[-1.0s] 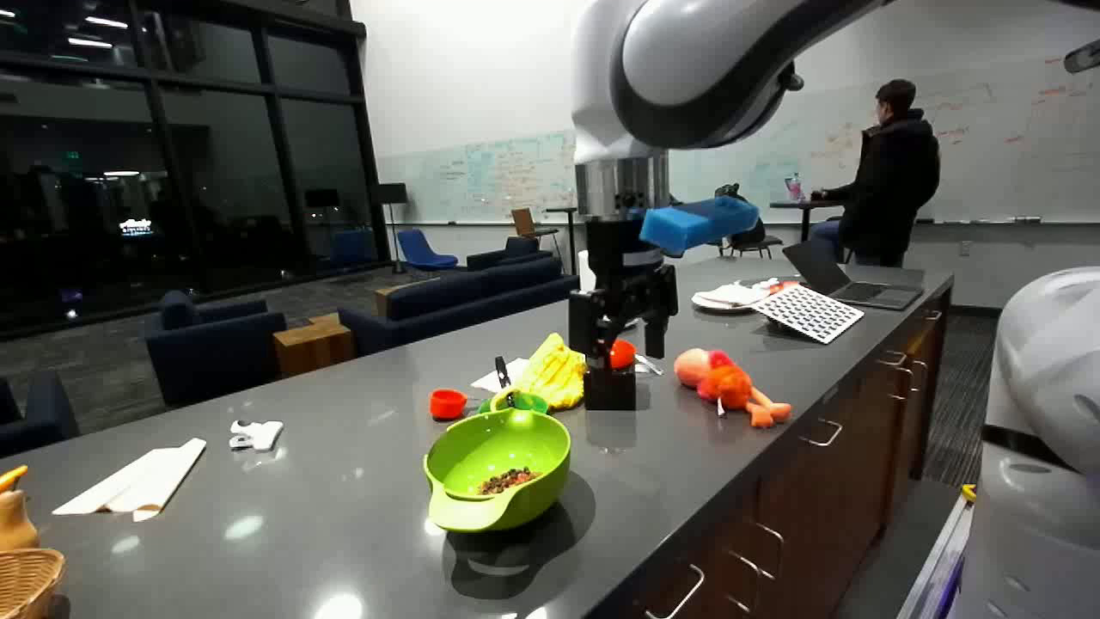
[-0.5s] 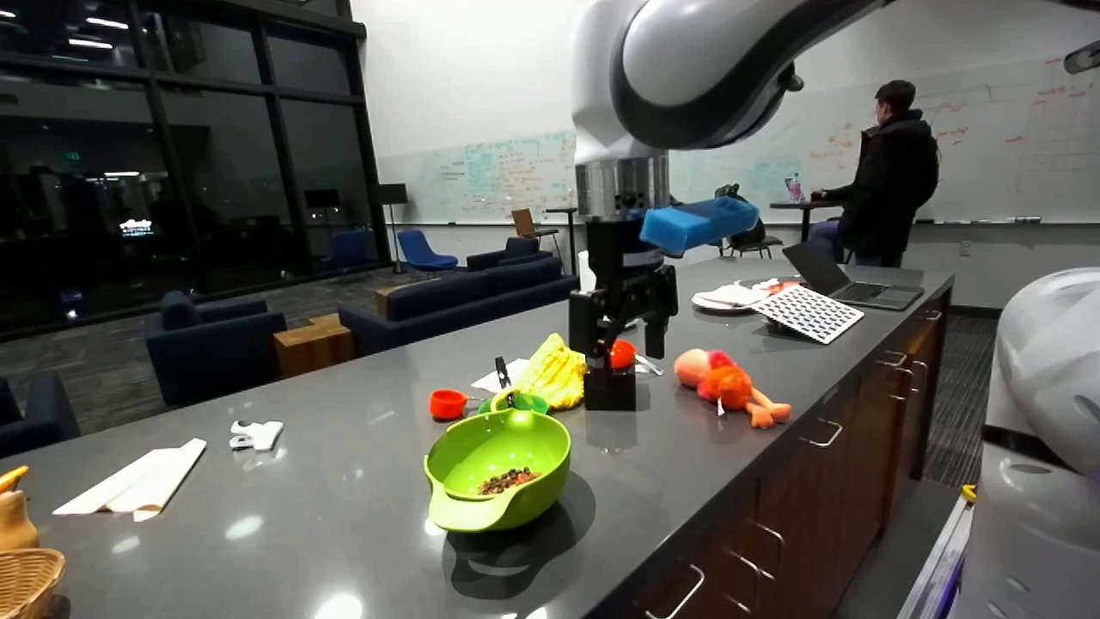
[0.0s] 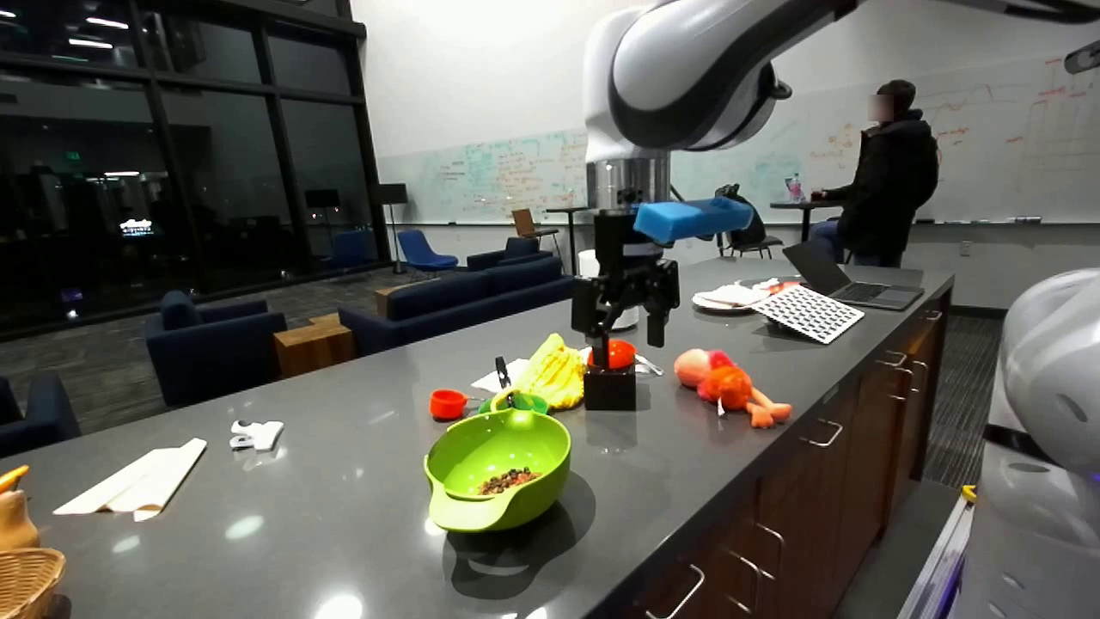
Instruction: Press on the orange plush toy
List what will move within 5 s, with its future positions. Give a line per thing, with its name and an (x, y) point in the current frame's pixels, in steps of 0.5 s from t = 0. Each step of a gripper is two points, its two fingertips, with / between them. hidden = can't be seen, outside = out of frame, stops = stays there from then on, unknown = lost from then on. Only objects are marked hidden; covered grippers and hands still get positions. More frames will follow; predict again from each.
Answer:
gripper: (652, 349)/(603, 368) (631, 313)/(582, 321) (628, 316)/(579, 323) (640, 330)/(592, 335) (624, 320)/(580, 323) (604, 316)/(578, 318) (596, 318)/(595, 318) (604, 324)/(603, 324) (607, 332)/(607, 332) (614, 341)/(613, 341) (615, 341)/(615, 342)

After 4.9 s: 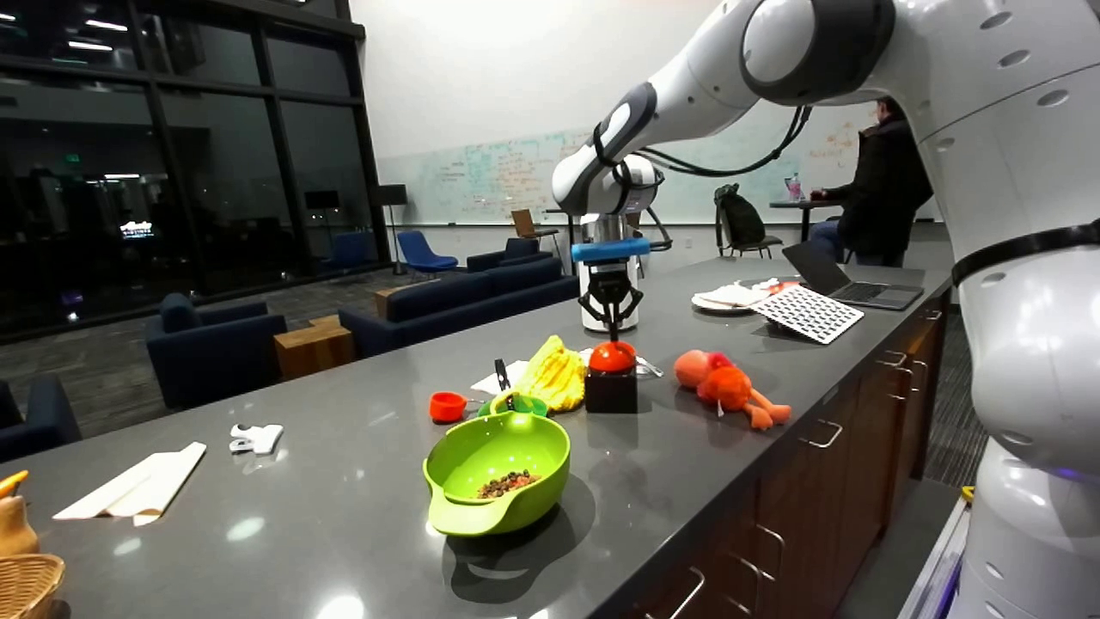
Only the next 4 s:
gripper: (615, 341)/(615, 341) (615, 342)/(615, 342) (614, 344)/(614, 344) (614, 343)/(614, 343) (609, 338)/(608, 338) (587, 303)/(587, 303) (584, 276)/(573, 277) (587, 266)/(553, 272) (600, 272)/(559, 282)

